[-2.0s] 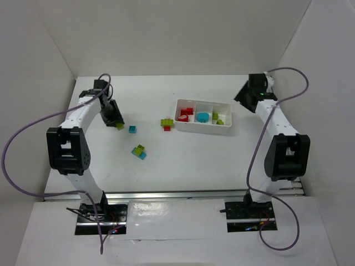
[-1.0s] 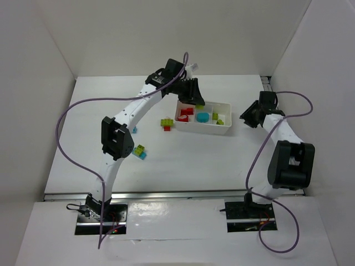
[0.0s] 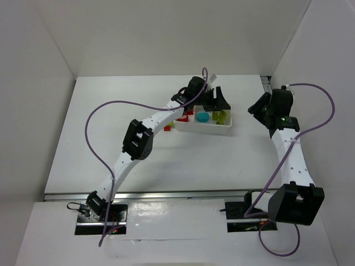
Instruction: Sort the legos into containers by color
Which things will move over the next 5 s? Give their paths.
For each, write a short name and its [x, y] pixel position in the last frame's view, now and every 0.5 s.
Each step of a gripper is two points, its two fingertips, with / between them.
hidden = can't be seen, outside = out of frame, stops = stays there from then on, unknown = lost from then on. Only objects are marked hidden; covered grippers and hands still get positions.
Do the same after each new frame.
small lime green brick: [223, 115] [218, 120] [218, 120] hidden hidden [218, 120] stops
small teal brick: hidden [133, 129] [133, 129] [133, 129] [138, 125] [153, 114] hidden hidden hidden hidden hidden
robot's left gripper: [221, 110]/[230, 109] [203, 109]/[214, 108] [129, 107]/[145, 103] [124, 129]/[139, 126] [130, 131]/[134, 131] [171, 105]/[177, 106] [203, 113]/[208, 114] [198, 111]/[212, 114] [148, 128]/[166, 133] [134, 148]/[149, 150] [132, 147]/[144, 149]
robot's right gripper: [250, 109]/[257, 115] [237, 104]/[246, 109] [173, 113]/[185, 111] [177, 111]/[191, 109] [181, 109]/[195, 108] [211, 95]/[226, 99] [244, 93]/[257, 101] [245, 97]/[258, 105] [224, 107]/[238, 113] [218, 109]/[232, 114] [216, 109]/[230, 114]

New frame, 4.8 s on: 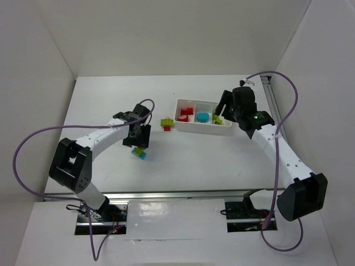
lime green brick: [139, 150] [139, 150] [139, 151] [156, 118] [164, 114] [166, 114] [166, 113] [161, 108] [174, 114] [189, 109] [213, 114]
long teal brick: [139, 154] [139, 154] [140, 154] [161, 119] [170, 114] hidden hidden [186, 110] [203, 105] [204, 112] [204, 113]
robot's left gripper: [132, 146]/[145, 148] [134, 148]/[144, 149] [136, 149]/[143, 150] [154, 115]/[160, 115] [163, 110]/[168, 109] [164, 110]/[169, 109] [164, 110]/[169, 109] [159, 105]/[164, 104] [172, 111]/[177, 110] [187, 106]/[192, 105] [216, 111]/[220, 110]
robot's right gripper: [217, 109]/[230, 114] [215, 109]/[229, 113] [215, 109]/[229, 113] [200, 108]/[212, 110] [172, 117]/[183, 116] [169, 116]/[177, 115] [170, 113]/[174, 114] [187, 112]/[190, 112] [203, 106]/[207, 107] [201, 103]/[215, 106] [252, 95]/[266, 105]

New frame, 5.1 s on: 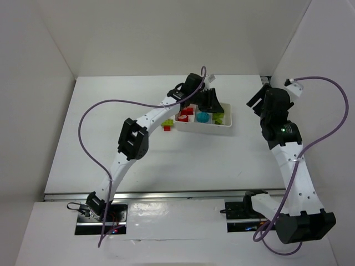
wide lime green brick: [167, 122] [167, 122] [167, 122] [167, 122] [167, 122] [165, 128] [164, 129] [163, 130] [163, 130] hidden [162, 114]
small red brick: [167, 129] [167, 129] [167, 129] [167, 129] [167, 129] [168, 133] [167, 134] [167, 134] [167, 132] [167, 126] [167, 119]
robot's left gripper: [218, 112]/[222, 111] [218, 109]/[229, 107] [157, 90]/[169, 91] [153, 121]/[164, 119] [156, 116]/[168, 113] [149, 127]/[159, 125] [148, 125]/[164, 126] [154, 128]/[168, 133] [156, 129]/[166, 134] [156, 125]/[160, 127] [156, 121]/[160, 122]
robot's right gripper: [255, 98]/[269, 108] [255, 104]/[269, 113] [244, 103]/[258, 111] [233, 104]/[246, 111] [228, 106]/[241, 112] [227, 106]/[241, 112] [225, 106]/[239, 112] [225, 106]/[239, 113] [225, 106]/[238, 113] [224, 106]/[238, 113] [202, 105]/[213, 108]

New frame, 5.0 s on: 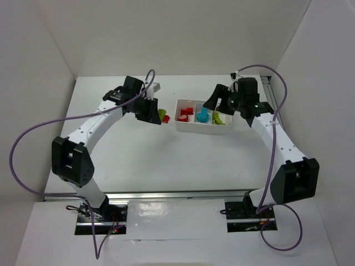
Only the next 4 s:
wide lime green brick: [161, 115] [170, 107] [170, 105] [167, 105] [159, 100] [163, 100] [202, 104] [223, 113] [223, 118]
small red brick: [166, 119] [175, 111] [176, 109] [175, 107] [182, 98] [182, 111] stops
robot's left gripper: [155, 122]/[159, 123] [165, 115]/[168, 116] [165, 112]/[168, 112] [162, 112]/[166, 113] [155, 108]/[159, 108] [159, 108]/[163, 108] [206, 112]/[209, 113] [218, 118]/[221, 118] [216, 117]/[227, 116]
robot's right gripper: [204, 105]/[216, 109] [174, 105]/[184, 107] [172, 108]/[179, 110] [178, 109]/[181, 110] [183, 100]/[186, 101] [181, 102]/[194, 105] [240, 95]/[255, 104] [252, 106]/[267, 117] [252, 107]/[268, 119]

